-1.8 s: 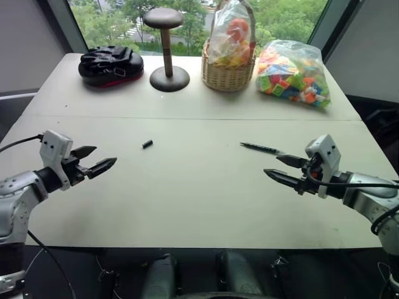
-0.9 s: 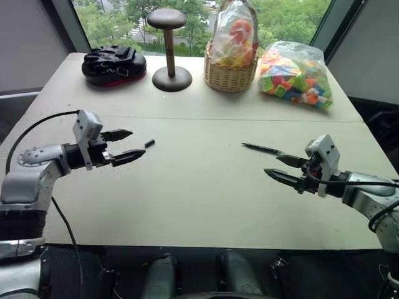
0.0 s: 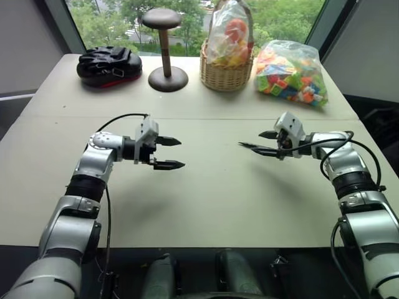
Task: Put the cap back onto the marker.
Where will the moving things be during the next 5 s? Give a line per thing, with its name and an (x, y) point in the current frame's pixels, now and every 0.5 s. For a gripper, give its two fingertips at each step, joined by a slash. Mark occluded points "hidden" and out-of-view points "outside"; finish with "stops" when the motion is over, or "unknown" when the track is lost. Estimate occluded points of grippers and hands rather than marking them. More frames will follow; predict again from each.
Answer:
black marker: (262, 148) (258, 151) (253, 154) (247, 158) (245, 162) (244, 166) (245, 164) (233, 149) (223, 147) stops
left gripper: (181, 143)/(185, 164) (178, 147)/(183, 168) (176, 147)/(182, 168) (174, 147)/(181, 168) (174, 147)/(181, 168) (173, 149)/(181, 169) (166, 146)/(175, 166) (143, 134)/(155, 152) (136, 131)/(150, 147) (143, 136)/(156, 149) (147, 140)/(153, 148)
right gripper: (258, 135)/(251, 149) (253, 140)/(246, 154) (247, 145)/(241, 161) (242, 151)/(236, 168) (242, 153)/(234, 170) (245, 158)/(234, 173) (244, 158)/(239, 166) (230, 146)/(228, 151) (218, 144)/(216, 148) stops

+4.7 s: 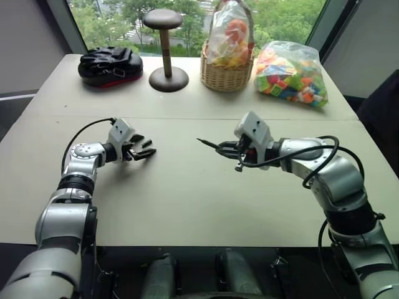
black marker: (223, 149) (224, 148) (237, 135) (238, 131) (233, 131) (228, 133) (225, 137) (220, 140) (224, 135) (221, 142) (219, 141)
black marker cap: (147, 145) (148, 145) (175, 134) (193, 129) (197, 128) (200, 130) (199, 136) (194, 141) (199, 133) (196, 140) (194, 140)
left gripper: (145, 137)/(156, 150) (148, 143)/(151, 146) (176, 132)/(178, 136) (194, 127)/(196, 131) (198, 126)/(199, 130) (201, 128)/(203, 132) (200, 133)/(202, 138) (196, 138)/(198, 143) (201, 131)/(201, 135) (199, 138)/(199, 143) (196, 138)/(197, 142)
right gripper: (218, 145)/(215, 150) (219, 144)/(216, 149) (232, 131)/(229, 136) (233, 127)/(231, 132) (229, 128)/(226, 134) (226, 129)/(223, 135) (222, 134)/(220, 140) (217, 136)/(216, 142) (220, 131)/(219, 137) (218, 138)/(216, 145) (216, 138)/(215, 143)

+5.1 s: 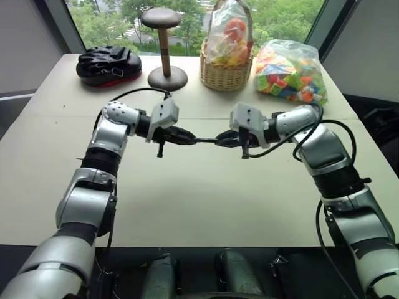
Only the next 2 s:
black marker: (219, 141) (217, 140) (220, 141) (233, 139) (267, 130)
black marker cap: (194, 140) (192, 140) (195, 141) (211, 137) (249, 121)
left gripper: (196, 138)/(196, 142) (194, 138)/(195, 143) (197, 138)/(199, 143) (199, 130)/(201, 139) (187, 98)/(196, 120)
right gripper: (216, 138)/(214, 143) (214, 137)/(213, 143) (216, 138)/(215, 144) (229, 136)/(227, 141) (266, 128)/(264, 133)

